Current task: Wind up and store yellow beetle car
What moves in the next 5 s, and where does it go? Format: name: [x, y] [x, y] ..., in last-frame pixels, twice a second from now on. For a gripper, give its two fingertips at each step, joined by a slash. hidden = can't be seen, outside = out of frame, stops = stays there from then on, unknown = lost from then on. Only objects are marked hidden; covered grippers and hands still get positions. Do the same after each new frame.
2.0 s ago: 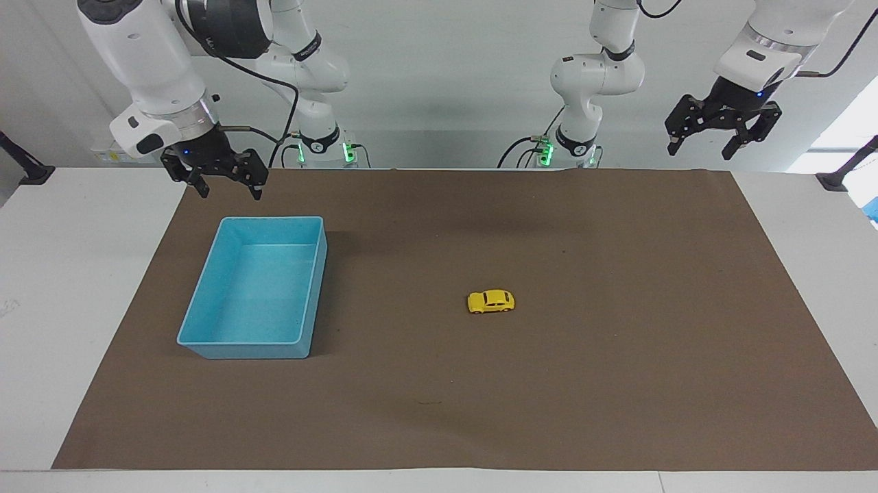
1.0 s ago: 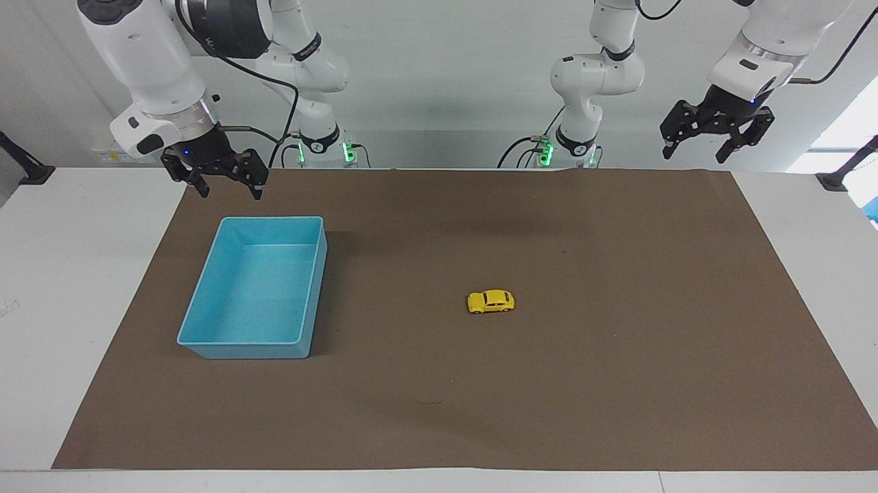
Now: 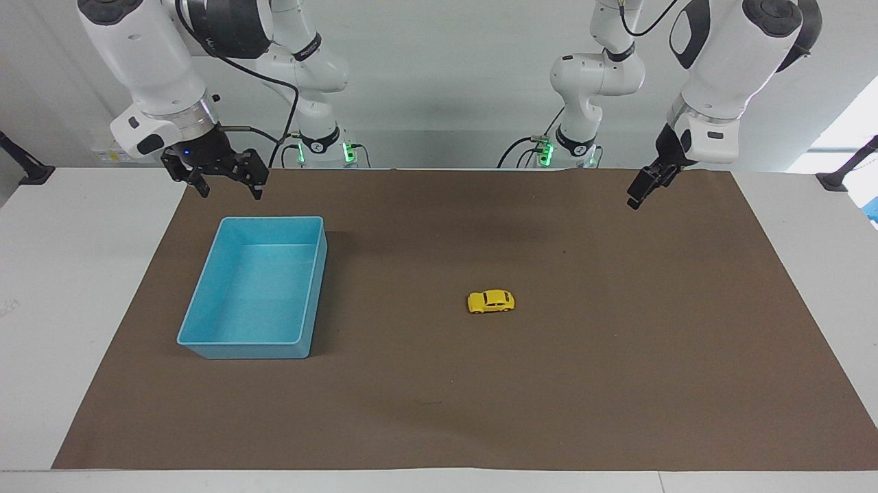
yellow toy beetle car: [491, 301] [491, 301] [491, 301] [491, 301] [491, 301] [491, 301] [491, 301] [491, 301] [490, 300] [491, 300] [514, 301]
robot's left gripper: [635, 205]/[663, 184] [625, 227]/[634, 196] [592, 250]/[588, 216] [546, 282]/[534, 248] [517, 304]/[502, 271] [492, 306]/[479, 275] [495, 308]/[483, 280] [494, 309]/[484, 285] [490, 305]/[486, 291] [494, 305]/[491, 292] [515, 307]/[513, 293]

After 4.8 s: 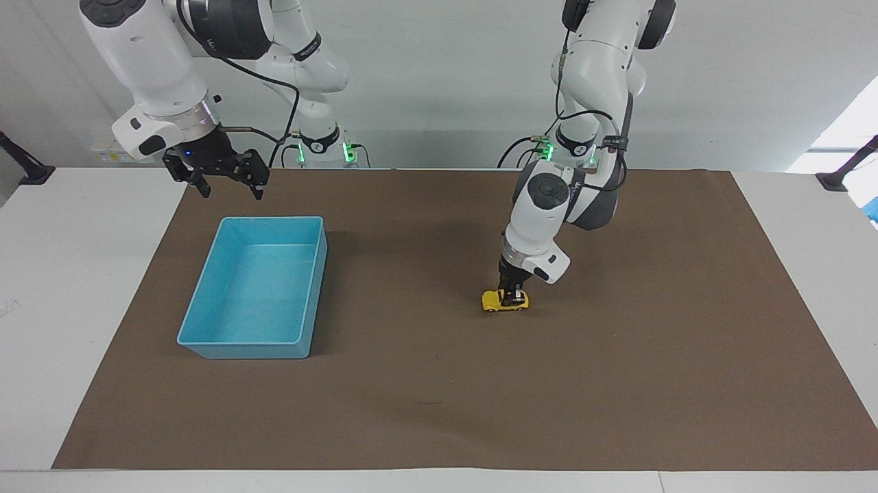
yellow toy beetle car: [505, 300] [527, 303] [537, 304] [520, 304] [421, 304] [350, 307] stops
robot's left gripper: [506, 306]/[503, 292] [528, 309]/[526, 295] [538, 310]/[535, 297] [548, 322]/[542, 291] [548, 322]/[542, 288] [548, 322]/[542, 289] [548, 320]/[548, 287] [561, 309]/[569, 277] [577, 292]/[599, 268] [592, 272]/[628, 259] [619, 246]/[662, 245]
robot's right gripper: [209, 193]/[258, 195] [209, 193]/[258, 195] [209, 193]/[258, 195] [209, 193]/[258, 195] [209, 193]/[258, 195] [209, 193]/[258, 195] [208, 193]/[257, 196] [230, 194]/[273, 204] [256, 189]/[290, 209] [282, 194]/[301, 224] [316, 214]/[321, 249]

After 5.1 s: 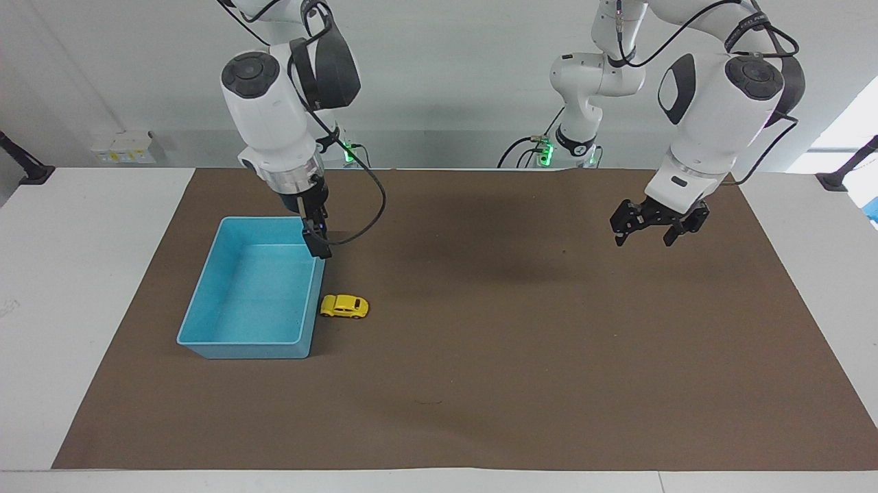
yellow toy beetle car: [344, 307] [344, 307] [344, 307] [344, 307] [344, 307] [344, 307] [345, 305] [349, 301] [358, 295] [364, 280] [355, 256]
robot's left gripper: [621, 244]/[666, 243] [639, 223]/[687, 226] [653, 198]/[703, 201] [658, 175]/[709, 178] [662, 156]/[713, 159] stops
robot's right gripper: [321, 218]/[325, 254] [346, 246]/[348, 281] [350, 263]/[349, 297] [355, 279]/[353, 312] [349, 285]/[346, 317] [346, 286]/[343, 318] [345, 296]/[343, 312] [352, 295]/[351, 310] [363, 288]/[363, 304] [365, 275]/[369, 290] [355, 246]/[365, 259]

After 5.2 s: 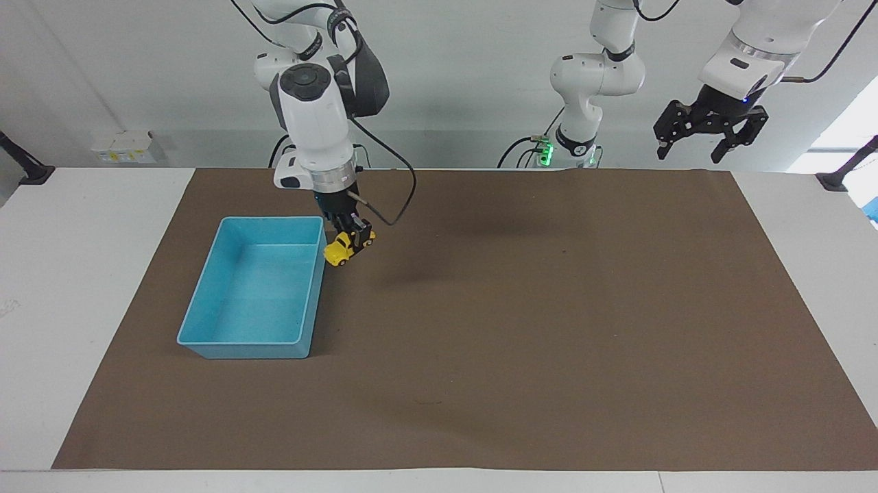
yellow toy beetle car: [348, 246] [322, 240] [272, 242] [244, 242] [249, 252] [262, 267] [269, 278] [274, 287] stops
robot's right gripper: [345, 239]/[358, 250] [291, 233]/[309, 239] [248, 235]/[268, 238] [236, 234]/[257, 237] [247, 251]/[267, 254] [256, 264]/[275, 265] [260, 272]/[278, 273] [265, 283]/[283, 283] [251, 282]/[288, 282] [233, 273]/[275, 273] [219, 260]/[263, 260]

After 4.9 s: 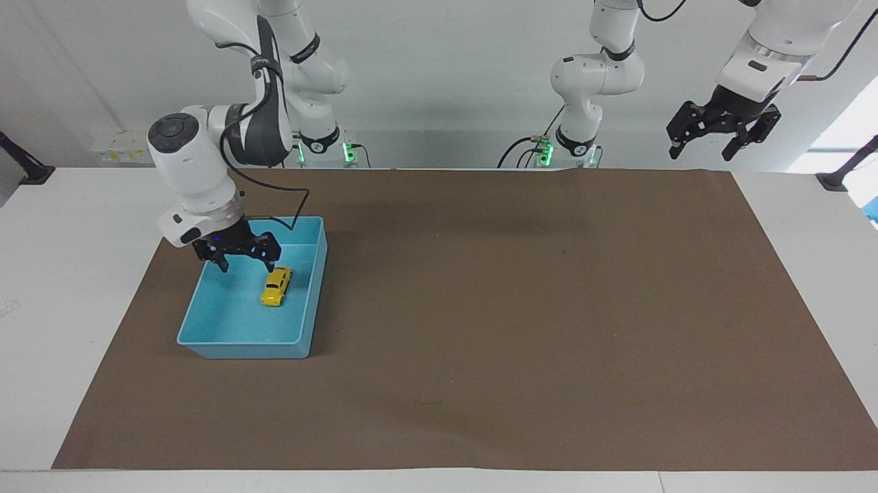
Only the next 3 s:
robot's right gripper: [221, 262]/[264, 262] [199, 231]/[246, 233] [194, 209]/[242, 211] [197, 197]/[247, 198] [189, 194]/[239, 195] stops

